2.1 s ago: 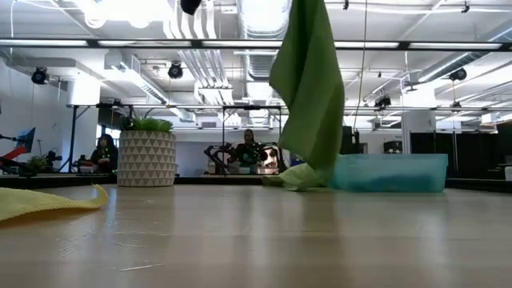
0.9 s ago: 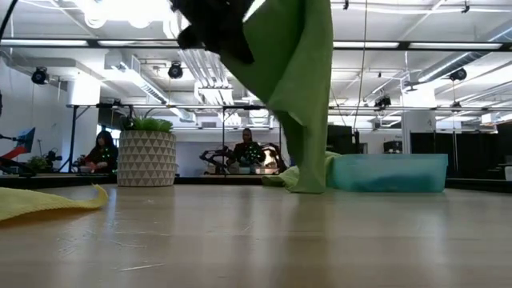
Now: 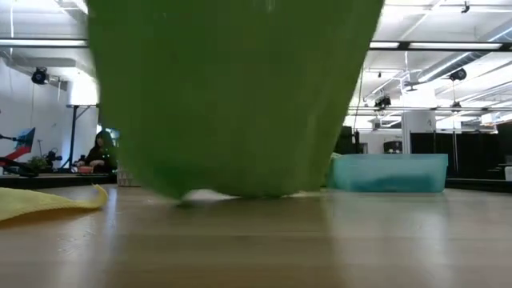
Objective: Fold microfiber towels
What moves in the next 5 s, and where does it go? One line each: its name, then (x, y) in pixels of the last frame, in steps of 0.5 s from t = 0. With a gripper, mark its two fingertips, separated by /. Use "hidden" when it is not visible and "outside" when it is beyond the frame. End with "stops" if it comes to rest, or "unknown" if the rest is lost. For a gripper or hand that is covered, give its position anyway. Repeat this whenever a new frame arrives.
green microfiber towel: (228, 84) (256, 140) (265, 151) (256, 134) (264, 112) (294, 177) (285, 163) (275, 149) (272, 144) (282, 164) (263, 92)
robot's left gripper: outside outside outside outside outside (191, 111)/(191, 111) (195, 141)/(195, 141) outside outside (174, 72)/(174, 72) outside
robot's right gripper: outside outside (444, 45)/(444, 45) outside outside (437, 74)/(437, 74) (397, 132)/(397, 132) outside outside (428, 43)/(428, 43) outside

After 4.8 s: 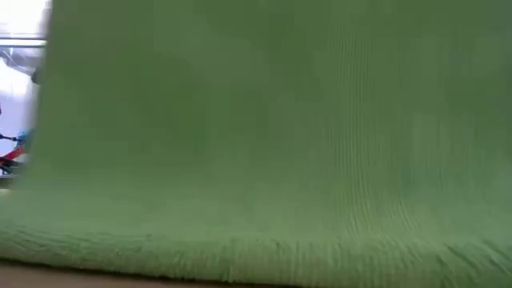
green microfiber towel: (268, 141) (256, 18) (266, 108) (276, 198) (278, 220) (277, 215) (280, 213) stops
robot's left gripper: outside outside (204, 60)/(204, 60) (195, 157)/(195, 157) (189, 193)/(189, 193) (197, 182)/(197, 182) (194, 181)/(200, 180) (191, 178)/(207, 174) (191, 143)/(195, 119) (231, 116)/(231, 112) (284, 153)/(284, 153)
robot's right gripper: outside outside (419, 37)/(419, 37) (402, 129)/(402, 129) (379, 154)/(379, 154) (367, 165)/(367, 165) (358, 144)/(361, 143) (354, 115)/(365, 115) (414, 68)/(413, 90) outside outside

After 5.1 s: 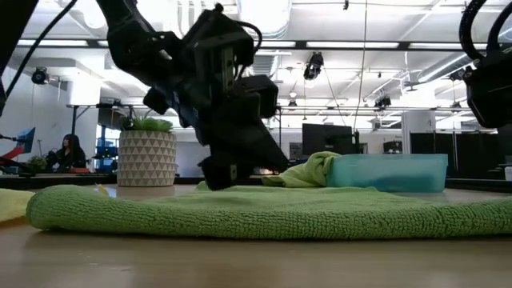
green microfiber towel: (283, 211) (282, 212) (280, 213) (280, 213) (280, 213) (281, 213) (281, 213) (282, 214) (278, 205) (275, 156) (268, 128)
robot's left gripper: (284, 163)/(284, 163) (286, 187)/(286, 187) (284, 174)/(284, 174) (194, 100)/(194, 100) (43, 147)/(43, 147) (48, 168)/(44, 168) (78, 202)/(4, 198) (68, 232)/(17, 232) (20, 239)/(18, 239) outside (50, 6)/(50, 6)
robot's right gripper: outside outside outside outside outside outside/(473, 134) (498, 135)/(453, 147) outside/(490, 149) outside outside outside

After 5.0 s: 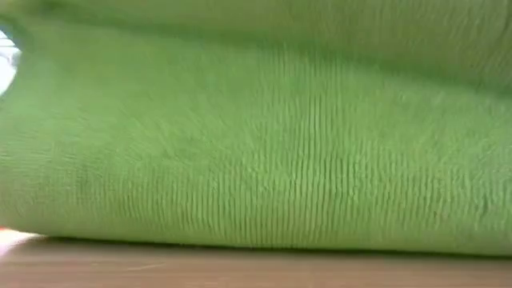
green microfiber towel: (268, 128) (296, 155) (315, 181) (302, 161) (273, 112) (263, 135) (280, 172) (294, 199) (297, 206) (298, 210) (308, 212)
robot's left gripper: (50, 6)/(50, 6) (147, 81)/(147, 81) (175, 134)/(175, 134) (153, 115)/(153, 115) outside outside (92, 66)/(92, 66) (150, 148)/(150, 148) (156, 162)/(156, 162) (162, 187)/(162, 187) (183, 185)/(186, 176)
robot's right gripper: outside outside (466, 143)/(466, 143) (467, 136)/(467, 136) outside outside outside outside (510, 165)/(510, 166) (475, 177)/(475, 177) (464, 172)/(463, 179)

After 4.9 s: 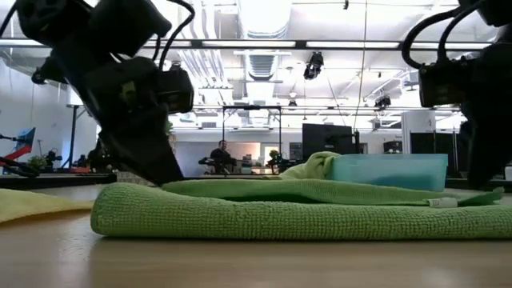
green microfiber towel: (308, 212) (308, 212) (308, 212) (308, 211) (309, 209) (310, 207) (318, 204) (325, 201) (329, 200) (330, 200) (335, 201)
robot's left gripper: (181, 189)/(183, 182) (188, 176)/(192, 162) (188, 175)/(193, 161) (192, 171)/(196, 155) (193, 168)/(197, 151) (190, 168)/(192, 150) (194, 160)/(195, 141) (201, 130)/(201, 129) (228, 142)/(228, 142) (217, 175)/(217, 175) (220, 158)/(220, 158)
robot's right gripper: (473, 183)/(472, 187) (504, 160)/(478, 167) (496, 208)/(479, 205) (441, 179)/(441, 179) (418, 189)/(418, 189) (404, 186)/(405, 186) (396, 171)/(397, 171) (388, 141)/(388, 141) (391, 149)/(392, 150) (393, 150)/(393, 151) (400, 156)/(401, 156)

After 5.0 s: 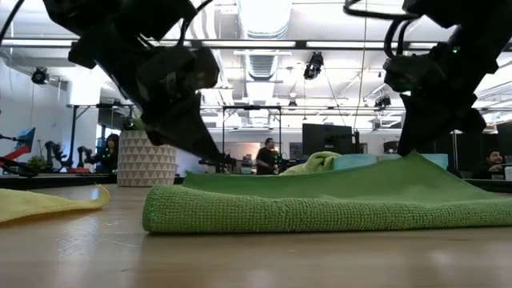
green microfiber towel: (335, 201) (333, 204) (331, 207) (332, 208) (315, 211) (300, 211) (298, 211) (297, 211) (295, 210) (283, 205) (270, 201)
robot's left gripper: (220, 158)/(220, 158) (223, 153)/(223, 153) (219, 187)/(219, 187) (213, 202)/(213, 202) (185, 210)/(185, 210) (171, 201)/(171, 201) (230, 161)/(230, 161) (314, 173)/(314, 173) (304, 191)/(304, 191) (271, 188)/(271, 188) (259, 118)/(259, 118)
robot's right gripper: (400, 156)/(401, 156) (364, 135)/(372, 142) (354, 107)/(358, 116) (470, 181)/(470, 186) (438, 216)/(438, 216) (437, 188)/(437, 188) (402, 104)/(402, 104) (394, 40)/(394, 40) (392, 61)/(392, 61) (401, 78)/(401, 78) (365, 95)/(365, 95)

